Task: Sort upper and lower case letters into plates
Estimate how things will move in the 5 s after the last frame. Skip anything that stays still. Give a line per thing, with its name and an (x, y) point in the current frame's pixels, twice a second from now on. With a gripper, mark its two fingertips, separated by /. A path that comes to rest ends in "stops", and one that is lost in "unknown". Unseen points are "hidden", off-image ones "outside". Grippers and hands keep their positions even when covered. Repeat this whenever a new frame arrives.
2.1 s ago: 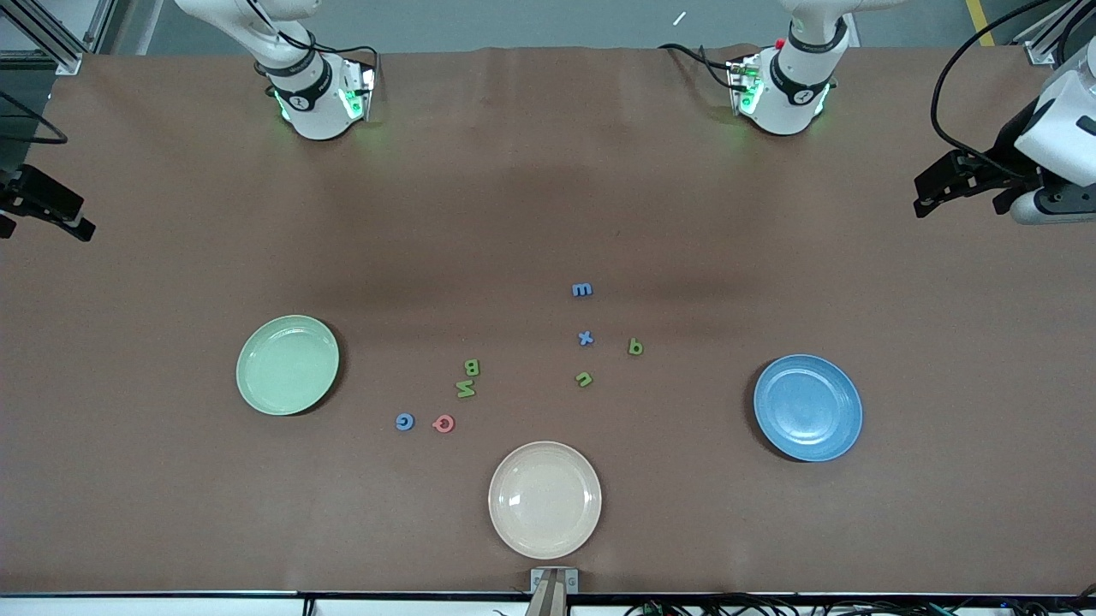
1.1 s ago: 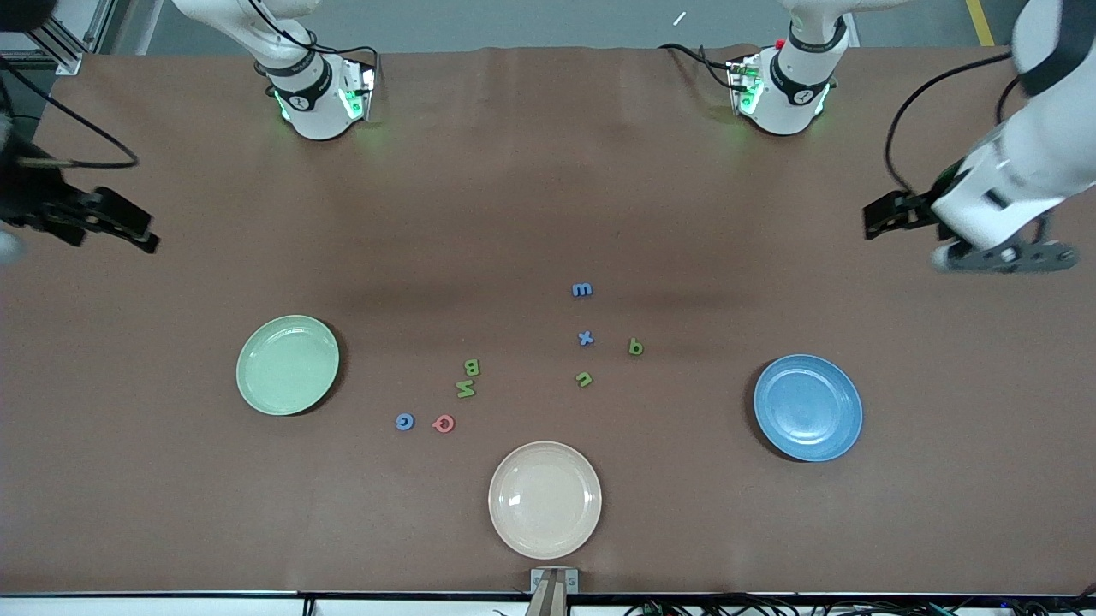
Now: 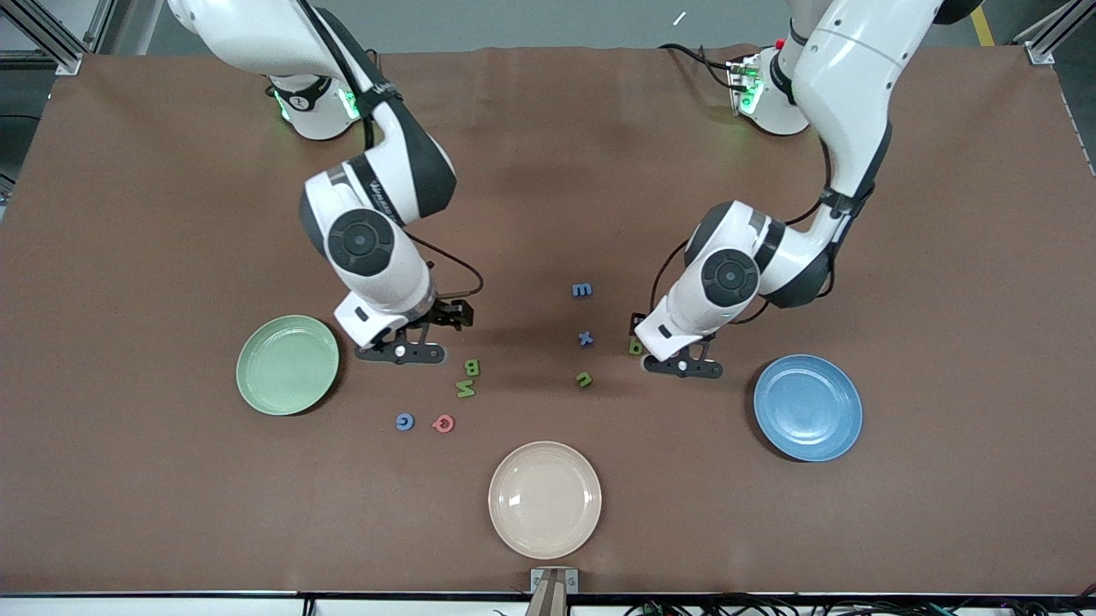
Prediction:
green lowercase letter b: (635, 347) hidden hidden hidden hidden hidden (801, 414) stops
robot's left gripper: (642, 336)/(677, 340) (621, 338)/(651, 343) (626, 342)/(649, 346) (629, 345)/(643, 348) (684, 384)/(698, 385) (794, 408)/(808, 406) (773, 407)/(813, 401) (654, 379)/(699, 372) (596, 365)/(625, 353) (577, 352)/(601, 340) (570, 343)/(592, 333)
robot's right gripper: (403, 322)/(455, 324) (444, 332)/(490, 333) (455, 343)/(499, 345) (452, 348)/(496, 350) (453, 358)/(496, 361) (455, 367)/(488, 369) (467, 370)/(480, 371) (407, 389)/(421, 390) (289, 412)/(303, 409) (285, 394)/(305, 388) (294, 396)/(323, 389)

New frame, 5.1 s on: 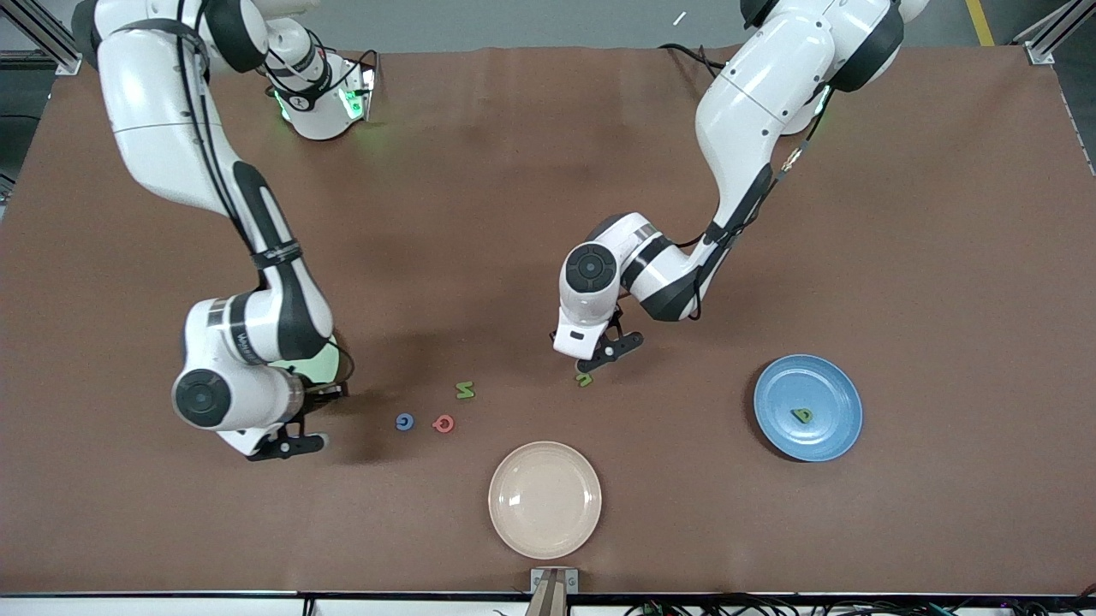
robot's left gripper: (573, 343)/(594, 332) (581, 342)/(592, 336) (615, 375)/(626, 368) (735, 427)/(746, 419) (777, 416)/(792, 407) (731, 411)/(773, 393) (632, 410)/(659, 394) (579, 397)/(602, 381) (573, 390)/(596, 375) (577, 379)/(588, 372) (622, 389)/(632, 380)
robot's right gripper: (308, 397)/(338, 392) (393, 395)/(425, 397) (441, 392)/(471, 399) (450, 394)/(479, 399) (462, 394)/(478, 396) (420, 402)/(436, 403) (324, 404)/(342, 402) (289, 386)/(305, 381) (287, 387)/(316, 378) (343, 410)/(375, 404) (379, 425)/(410, 420)

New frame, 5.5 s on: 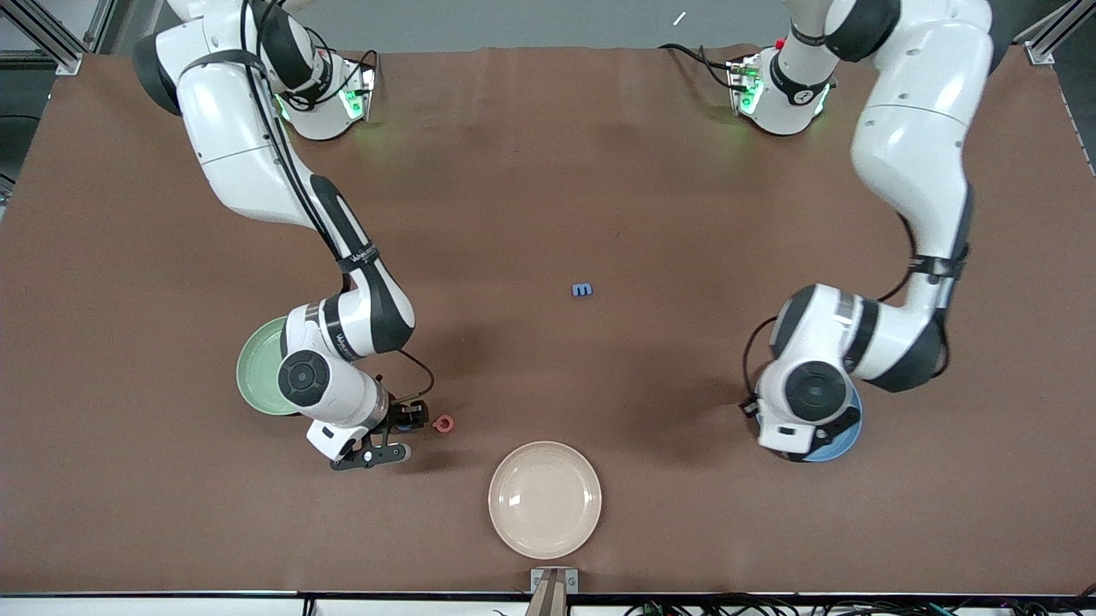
blue letter G: (404, 421) (404, 421) hidden hidden hidden (294, 368) hidden (294, 368) stops
robot's left gripper: (764, 392)/(775, 383) (824, 391)/(836, 382) (807, 396)/(847, 370) (718, 352)/(758, 326) (620, 305)/(655, 289) (585, 299)/(616, 292) (570, 303)/(598, 297) (568, 299)/(596, 293) (570, 293)/(595, 287) (575, 287)/(596, 283) (584, 299)/(604, 294)
robot's right gripper: (389, 429)/(420, 423) (390, 425)/(420, 419) (396, 424)/(412, 421) (338, 414)/(355, 409) (285, 383)/(302, 377) (292, 408)/(325, 395) (372, 431)/(408, 423) (414, 438)/(449, 433) (430, 431)/(464, 425) stops

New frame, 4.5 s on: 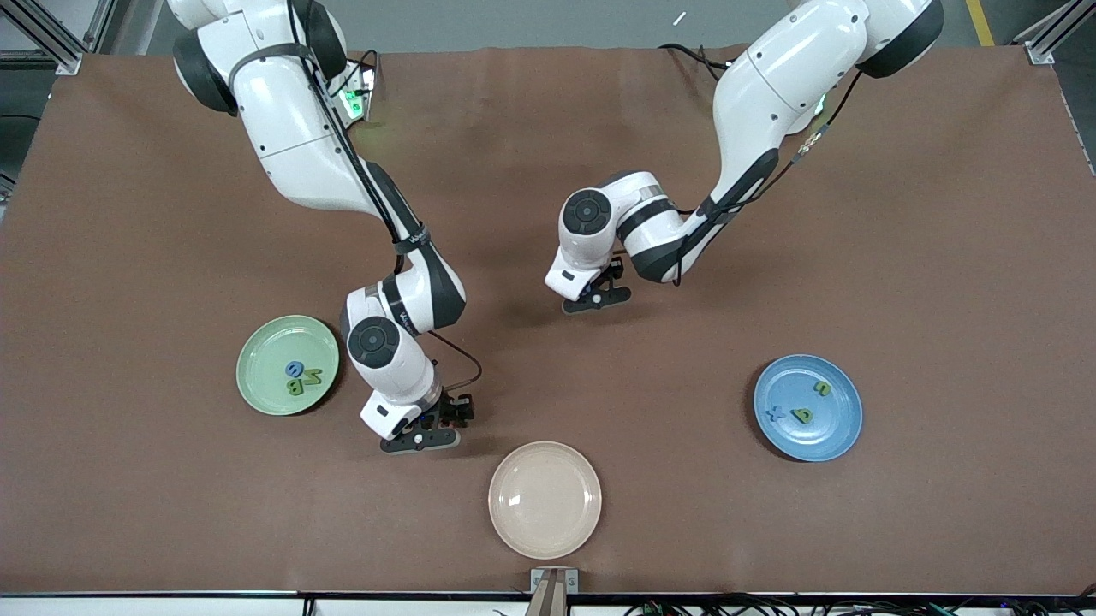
robot's left gripper: (575, 287)/(596, 283) (585, 301)/(606, 296) (612, 336)/(631, 330) (674, 370)/(694, 363) (809, 400)/(830, 394) (821, 388)/(841, 383) (794, 378)/(814, 374) (809, 382)/(856, 371) (896, 376)/(953, 350) (933, 305)/(998, 276) (942, 231)/(1020, 215)
robot's right gripper: (430, 428)/(464, 423) (430, 429)/(459, 425) (427, 429)/(449, 426) (341, 422)/(364, 418) (272, 385)/(293, 378) (264, 362)/(283, 355) (241, 372)/(278, 357) (181, 391)/(233, 372) (114, 351)/(177, 337) (93, 273)/(160, 267) (55, 225)/(128, 221)

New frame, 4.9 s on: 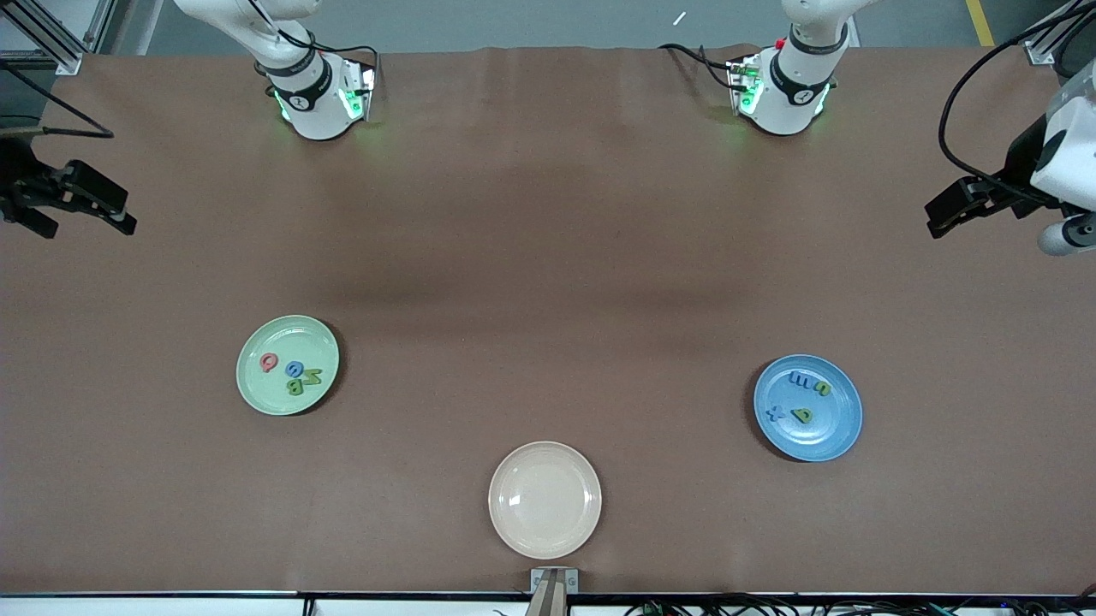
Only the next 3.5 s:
robot's left gripper: (934, 234)/(1010, 215) (978, 230)/(1054, 217) (946, 217)/(1021, 207) (944, 222)/(1020, 213) (944, 222)/(1020, 213) (945, 222)/(1020, 213) (947, 219)/(1023, 210) (953, 215)/(1029, 205)
robot's right gripper: (60, 233)/(132, 229) (52, 221)/(124, 219) (37, 219)/(110, 218) (16, 218)/(94, 218) (13, 216)/(91, 216) (20, 213)/(94, 212) stops

